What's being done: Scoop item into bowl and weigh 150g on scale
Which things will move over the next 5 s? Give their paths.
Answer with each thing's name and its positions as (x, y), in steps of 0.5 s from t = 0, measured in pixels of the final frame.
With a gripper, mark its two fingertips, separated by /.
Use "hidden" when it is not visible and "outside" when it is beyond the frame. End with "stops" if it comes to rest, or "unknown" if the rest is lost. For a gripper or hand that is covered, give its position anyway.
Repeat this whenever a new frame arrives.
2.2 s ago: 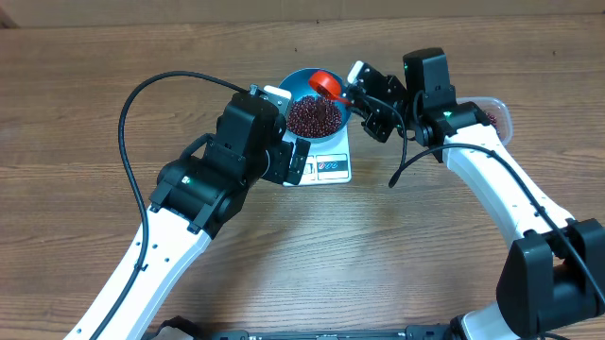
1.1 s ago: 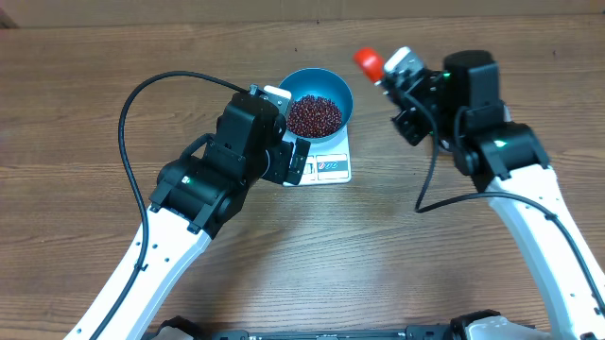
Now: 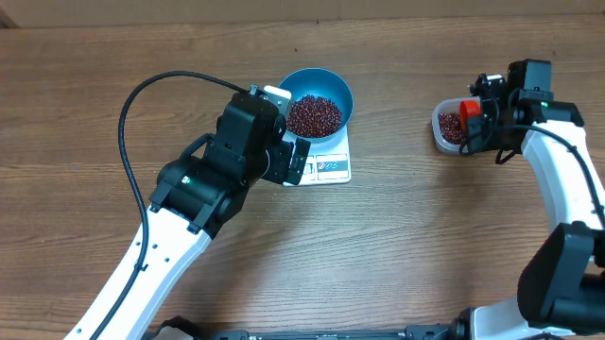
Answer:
red measuring scoop: (472, 114) (474, 115) (467, 121) (461, 127) (465, 125) (471, 121) (465, 117) (424, 101) (384, 97) (344, 96) (329, 94)
robot's right gripper: (474, 135)/(474, 135) (476, 139)/(476, 139) (468, 142)/(468, 142) (456, 145)/(456, 145) (469, 141)/(469, 141) (480, 139)/(480, 139) (477, 136)/(477, 136) (444, 122)/(444, 122) (384, 111)/(384, 111) (343, 120)/(343, 120) (338, 109)/(338, 109)

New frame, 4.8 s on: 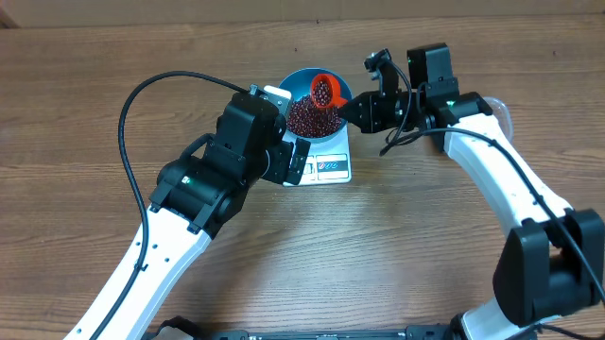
red measuring scoop: (329, 94) (330, 94) (331, 94) (332, 94) (332, 94) (328, 94) (324, 94) (336, 94) (396, 92) (461, 94) (488, 105)
robot's right gripper: (342, 112)/(342, 112) (338, 115)/(338, 115) (345, 114)/(345, 114) (345, 114)/(345, 114) (345, 114)/(345, 114) (345, 114)/(345, 114) (345, 114)/(345, 114) (346, 114)/(346, 114) (394, 108)/(394, 108) (477, 119)/(477, 119) (480, 146)/(480, 146)

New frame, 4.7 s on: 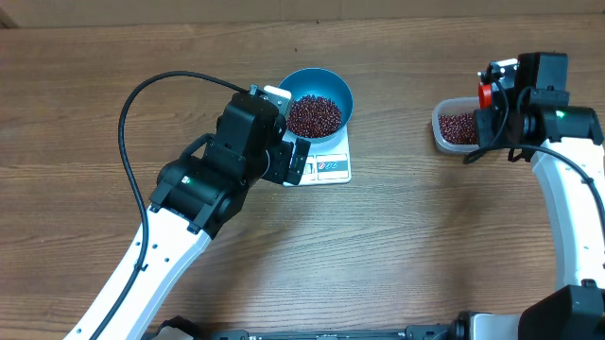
red measuring scoop: (488, 96) (488, 111) (489, 126) (481, 128) (475, 129) (473, 126) (465, 126) (456, 127) (455, 130) (458, 128) (464, 126)
robot's right gripper: (489, 123)/(489, 123) (476, 150)/(476, 150) (490, 155)/(490, 155) (482, 159)/(482, 159) (470, 159)/(470, 159) (479, 152)/(479, 152) (468, 160)/(468, 160) (455, 162)/(455, 162) (453, 166)/(454, 166) (456, 156)/(460, 155) (459, 147)/(463, 147)

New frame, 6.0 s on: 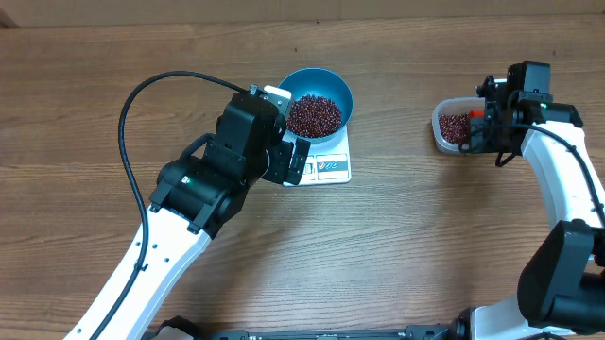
red measuring scoop: (477, 121) (469, 125) (467, 127) (466, 128) (458, 130) (467, 121) (465, 111) (419, 100) (373, 88) (336, 80) (331, 81)
robot's right gripper: (478, 138)/(478, 138) (471, 141)/(471, 141) (471, 139)/(471, 139) (466, 145)/(466, 145) (462, 146)/(462, 146) (479, 140)/(479, 140) (481, 130)/(481, 130) (451, 121)/(451, 121) (389, 105)/(389, 105) (347, 98)/(347, 98) (340, 96)/(340, 96)

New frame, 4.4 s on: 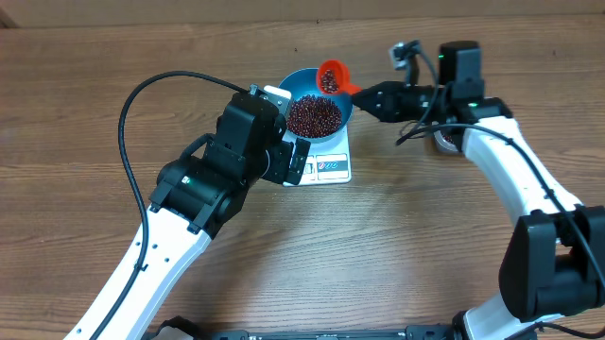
red measuring scoop: (337, 79) (332, 81) (328, 82) (325, 85) (323, 87) stops
robot's right gripper: (352, 99)/(352, 99) (343, 95)/(343, 95) (337, 99)/(337, 99) (343, 102)/(343, 102) (344, 104)/(344, 104) (339, 108)/(339, 108) stops

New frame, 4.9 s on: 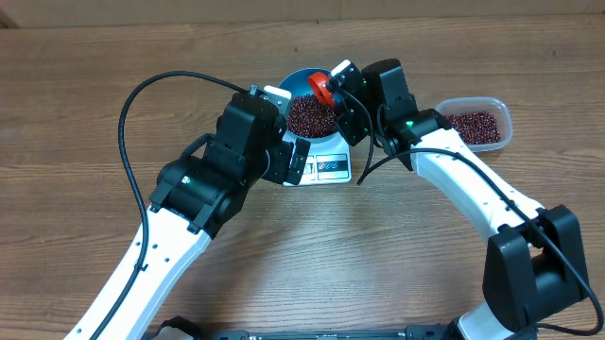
robot's right gripper: (338, 109)/(338, 109) (338, 109)/(338, 109) (338, 109)/(338, 109) (336, 114)/(336, 114) (342, 107)/(342, 107) (342, 107)/(342, 107) (342, 107)/(342, 107) (342, 106)/(342, 106) (373, 94)/(373, 94) (435, 108)/(435, 108) (470, 141)/(470, 141)

